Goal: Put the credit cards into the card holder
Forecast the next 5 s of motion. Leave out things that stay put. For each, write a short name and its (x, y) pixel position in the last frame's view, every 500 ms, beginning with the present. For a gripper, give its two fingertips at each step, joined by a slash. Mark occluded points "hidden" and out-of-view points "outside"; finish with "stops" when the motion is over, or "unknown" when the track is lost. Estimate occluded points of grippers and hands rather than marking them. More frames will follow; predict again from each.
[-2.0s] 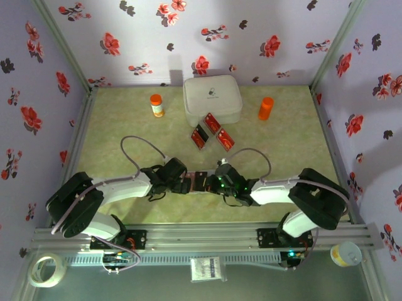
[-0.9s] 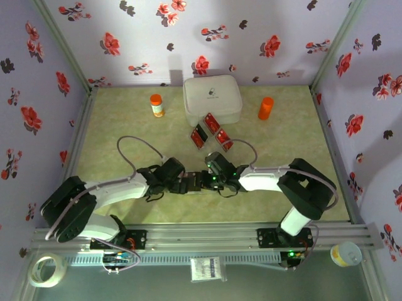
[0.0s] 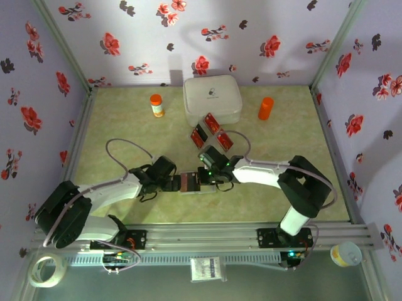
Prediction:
robot's right gripper: (200, 180)/(201, 180) (192, 181)/(193, 181) (192, 176)/(192, 176) (195, 178)/(195, 178) (194, 180)/(194, 180) (193, 172)/(195, 172) (208, 171)/(218, 172) (213, 177)/(228, 176) (217, 179)/(221, 178) (219, 183)/(220, 183) (224, 180)/(224, 180)

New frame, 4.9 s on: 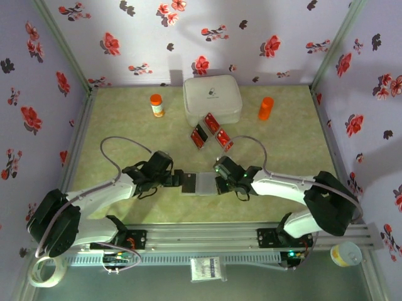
robot's left gripper: (158, 177)/(179, 176) (159, 176)/(181, 176) (160, 177)/(181, 176) (161, 175)/(183, 175) (169, 174)/(189, 172) (175, 173)/(194, 170) (177, 175)/(196, 171) (180, 174)/(198, 169) (182, 172)/(199, 167) (183, 171)/(199, 165) (197, 169)/(214, 165)
robot's right gripper: (222, 182)/(223, 182) (220, 183)/(221, 183) (213, 182)/(226, 181) (212, 183)/(226, 181) (214, 184)/(225, 182) (213, 184)/(224, 182) (213, 184)/(224, 182) (213, 184)/(224, 182) (215, 184)/(225, 182) (222, 182)/(222, 182) (222, 182)/(222, 182)

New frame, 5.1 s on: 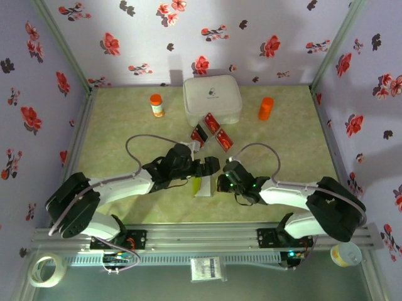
robot's left gripper: (203, 168)/(220, 165) (208, 175)/(224, 171) (205, 178)/(222, 175) (198, 167)/(215, 162) (164, 158)/(180, 149) (158, 171)/(178, 167) (169, 173)/(190, 175) (175, 176)/(196, 180) (177, 178)/(198, 183) stops
robot's right gripper: (220, 180)/(220, 180) (220, 180)/(226, 181) (231, 180)/(237, 181) (221, 178)/(224, 179) (195, 173)/(197, 173) (206, 181)/(207, 181) (207, 182)/(208, 182) (208, 182)/(208, 182) (210, 181)/(210, 181) (218, 179)/(223, 180) (212, 179)/(219, 179)

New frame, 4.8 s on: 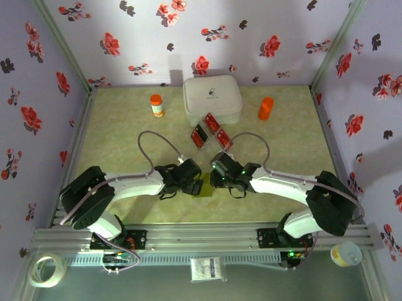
robot's right gripper: (214, 179)/(220, 179) (212, 179)/(218, 179) (211, 181)/(216, 180) (214, 181)/(214, 181) (212, 181)/(212, 181) (208, 181)/(208, 181) (206, 182)/(207, 182) stops

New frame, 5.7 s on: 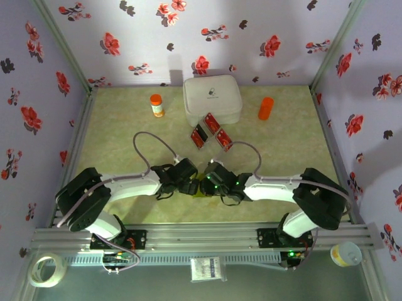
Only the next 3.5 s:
robot's left gripper: (172, 179)/(193, 185) (161, 159)/(184, 160) (110, 158)/(133, 150) (99, 144)/(122, 137) (101, 144)/(123, 139) (105, 140)/(127, 137) stops
robot's right gripper: (203, 186)/(208, 186) (211, 171)/(230, 173) (274, 153)/(297, 165) (297, 149)/(318, 164) (284, 142)/(304, 151) (276, 141)/(296, 147) (275, 137)/(296, 143) (275, 137)/(296, 143)

